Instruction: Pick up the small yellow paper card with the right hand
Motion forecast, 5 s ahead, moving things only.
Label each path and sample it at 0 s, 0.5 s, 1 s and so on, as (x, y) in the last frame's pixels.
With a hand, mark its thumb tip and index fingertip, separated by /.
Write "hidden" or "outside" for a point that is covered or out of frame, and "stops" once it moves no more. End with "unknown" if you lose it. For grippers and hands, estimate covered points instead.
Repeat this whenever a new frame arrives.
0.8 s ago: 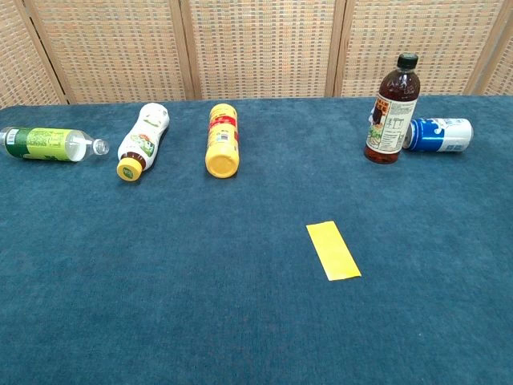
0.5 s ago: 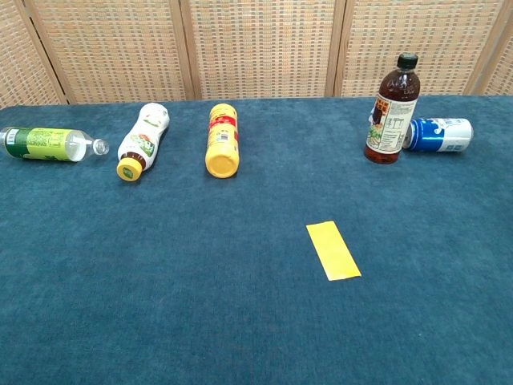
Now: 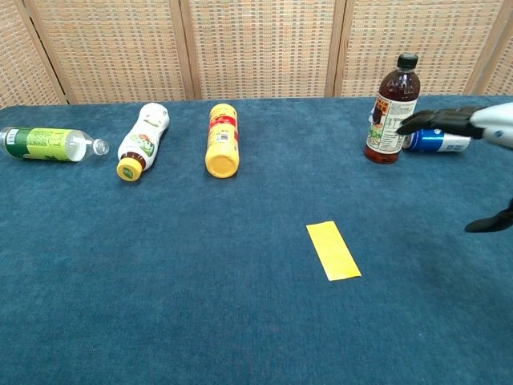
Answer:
small yellow paper card: (333, 251) (333, 251) (333, 251) (333, 251) (333, 250) (333, 250) (333, 250) (331, 247) (329, 242) (324, 223) (317, 195)
right robot hand: (467, 229)/(398, 132) (389, 265)/(335, 205) (359, 279)/(311, 229) (349, 281)/(305, 232) (339, 246)/(299, 195) (354, 268)/(310, 217) (351, 277)/(312, 230) (343, 271)/(311, 232) (338, 254)/(319, 232) (328, 218)/(320, 210) (316, 178)/(309, 170)

